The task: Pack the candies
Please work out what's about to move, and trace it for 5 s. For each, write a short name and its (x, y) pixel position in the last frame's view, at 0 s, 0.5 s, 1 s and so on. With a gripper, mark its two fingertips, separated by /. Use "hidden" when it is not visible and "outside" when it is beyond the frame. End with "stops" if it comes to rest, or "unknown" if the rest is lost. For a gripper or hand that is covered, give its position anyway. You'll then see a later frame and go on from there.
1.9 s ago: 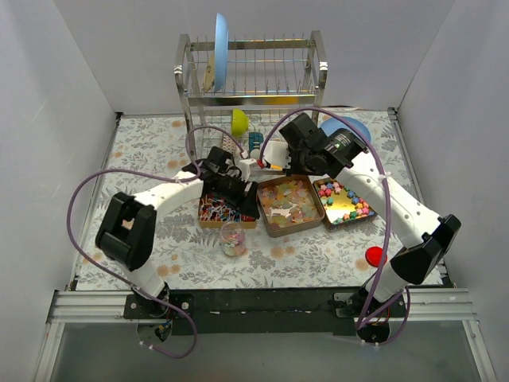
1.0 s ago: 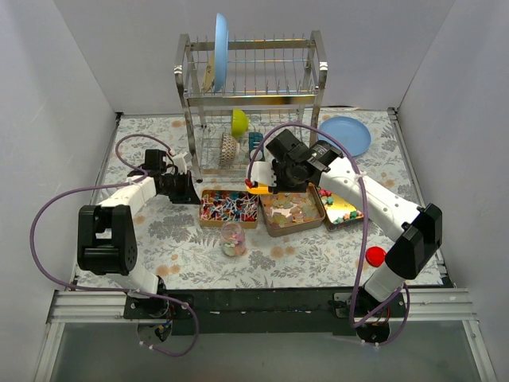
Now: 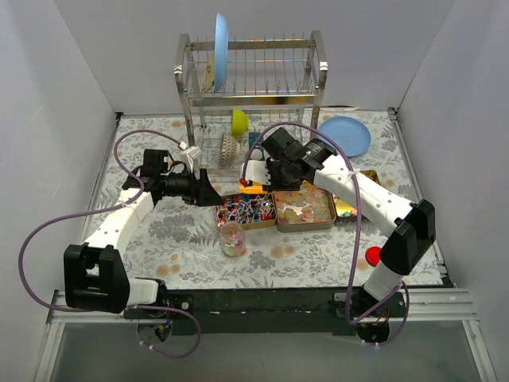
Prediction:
orange plastic scoop: (267, 188) (251, 195) (247, 199) (249, 200) (248, 202) (250, 202) (263, 197) (261, 199) (258, 210) (255, 213) (252, 213)
robot's left gripper: (215, 200)/(225, 202) (222, 195)/(228, 193) (223, 204)/(223, 204) (220, 208)/(220, 207) (217, 207)/(217, 207) (212, 204)/(213, 200) (196, 212)/(200, 208) (209, 228)/(210, 227) (218, 230)/(218, 229) stops
robot's right gripper: (286, 186)/(285, 179) (266, 192)/(264, 184) (260, 198)/(258, 190) (261, 202)/(260, 194) (259, 204)/(258, 195) (267, 205)/(265, 198) (285, 188)/(282, 181) (289, 182)/(285, 175) (282, 191)/(278, 185) (271, 200)/(267, 194) (265, 209)/(263, 203)

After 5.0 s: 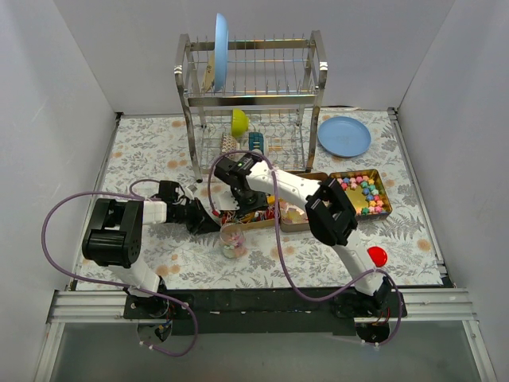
orange plastic scoop: (252, 213) (252, 209) (254, 206) (257, 194) (258, 202) (254, 213) (252, 219) (251, 219) hidden hidden hidden
robot's left gripper: (220, 229)/(221, 228) (208, 225)/(216, 217) (199, 219)/(208, 211) (195, 217)/(208, 207) (185, 203)/(198, 194) (183, 204)/(196, 194) (182, 202)/(193, 192) (180, 203)/(191, 192) (180, 203)/(191, 191) (186, 200)/(190, 195) (200, 199)/(200, 198)
robot's right gripper: (265, 209)/(263, 203) (266, 210)/(265, 204) (271, 209)/(270, 202) (274, 199)/(273, 191) (278, 201)/(275, 194) (277, 201)/(273, 194) (273, 201)/(269, 194) (276, 196)/(270, 190) (276, 196)/(271, 190) (271, 189)/(265, 183) (265, 186)/(261, 179)

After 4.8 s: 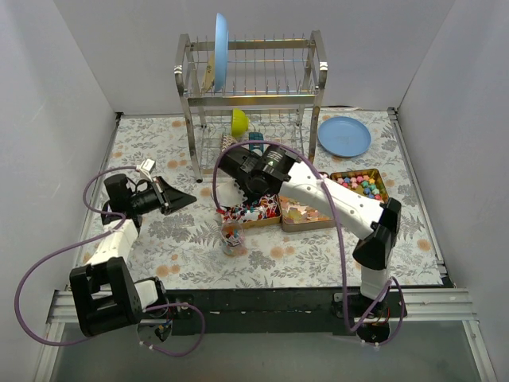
orange plastic scoop: hidden (223, 197) (250, 186) (268, 193) (266, 199) (250, 211) (251, 210) (251, 207) (259, 195) (262, 193) (260, 214)
robot's left gripper: (196, 198)/(196, 198) (202, 199)/(202, 198) (200, 192)/(200, 191) (204, 216)/(204, 215) (217, 222)/(218, 221) (222, 223)/(222, 222) (222, 221)/(223, 221) (214, 215)/(220, 211) (201, 214)/(209, 209) (190, 202)/(198, 197) (179, 195)/(190, 190)
robot's right gripper: (268, 181)/(264, 173) (241, 182)/(238, 175) (261, 182)/(258, 174) (286, 182)/(283, 175) (287, 186)/(284, 180) (268, 196)/(265, 190) (268, 210)/(267, 204) (266, 208)/(265, 202) (277, 203)/(276, 197) (281, 193)/(280, 186) (282, 207)/(279, 200)

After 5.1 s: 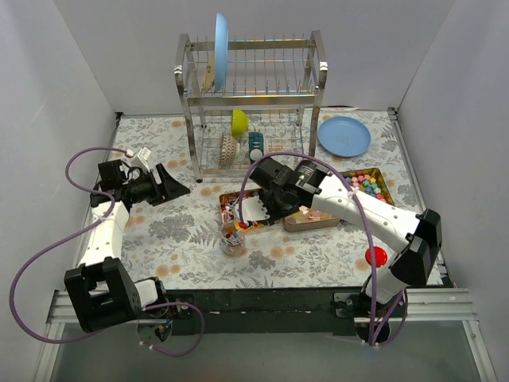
orange plastic scoop: (259, 219) (253, 221) hidden hidden hidden (252, 194) (264, 201) (262, 203) (253, 208) (250, 207) (249, 201)
robot's left gripper: (179, 194)/(189, 189) (174, 191)/(185, 187) (175, 192)/(186, 187) (192, 193)/(193, 193) (208, 196)/(208, 196) (204, 191)/(205, 191) (207, 214)/(208, 214) (218, 223)/(219, 222) (224, 224)/(224, 223) (224, 219)/(224, 219) (218, 220)/(222, 216)
robot's right gripper: (284, 209)/(280, 202) (281, 204)/(277, 196) (281, 204)/(276, 197) (274, 197)/(270, 190) (243, 193)/(240, 185) (269, 191)/(266, 182) (282, 191)/(279, 184) (282, 191)/(279, 185) (269, 197)/(267, 190) (268, 205)/(266, 198) (263, 206)/(262, 200)

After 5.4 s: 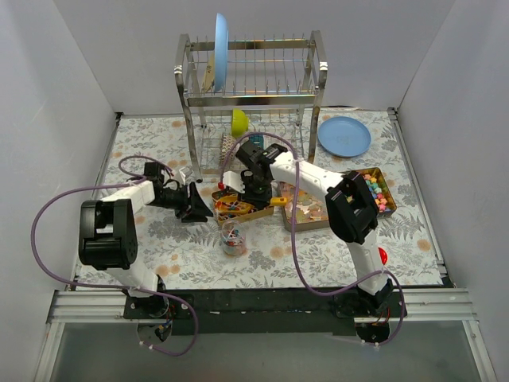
orange plastic scoop: (245, 205) (258, 202) (262, 191) (262, 206) (258, 216) hidden hidden (348, 177) (368, 172) (386, 165) (387, 169)
robot's left gripper: (207, 219)/(213, 214) (192, 207)/(198, 200) (186, 204)/(196, 196) (179, 200)/(192, 194) (179, 200)/(192, 194) (179, 198)/(193, 192) (180, 196)/(193, 191) (179, 193)/(193, 189) (180, 208)/(193, 203) (166, 201)/(183, 198) (157, 206)/(176, 206)
robot's right gripper: (260, 208)/(260, 202) (274, 208)/(274, 201) (280, 196)/(279, 188) (287, 205)/(283, 198) (281, 202)/(277, 195) (279, 199)/(274, 193) (278, 199)/(273, 192) (334, 186)/(334, 178) (390, 184)/(397, 180) (390, 173)/(397, 171) (387, 182)/(394, 181)

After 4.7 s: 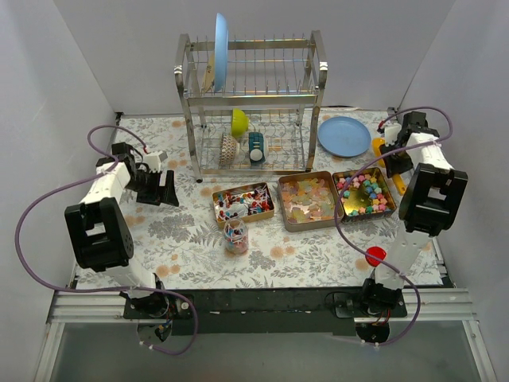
orange plastic scoop: (387, 163) (388, 172) stops
red jar lid: (376, 256) (376, 256) (376, 256) (376, 256) (376, 255) (375, 252) (374, 249) (373, 248) (342, 205) (293, 205) (253, 216)
robot's left gripper: (160, 204)/(179, 204) (155, 203)/(177, 204) (151, 205)/(175, 203) (146, 209)/(170, 211) (145, 210)/(169, 213) (152, 211)/(175, 214) (153, 212)/(176, 215) (157, 212)/(179, 214) (168, 191)/(189, 194) (158, 189)/(182, 187) (158, 196)/(183, 195)
robot's right gripper: (389, 176)/(396, 174) (382, 184)/(404, 178) (378, 206)/(389, 183) (376, 258)/(373, 235) (382, 263)/(379, 239) (383, 261)/(379, 237) (379, 260)/(373, 236) (378, 258)/(373, 239) (361, 204)/(356, 184) (277, 212)/(266, 194) (249, 230)/(237, 213)

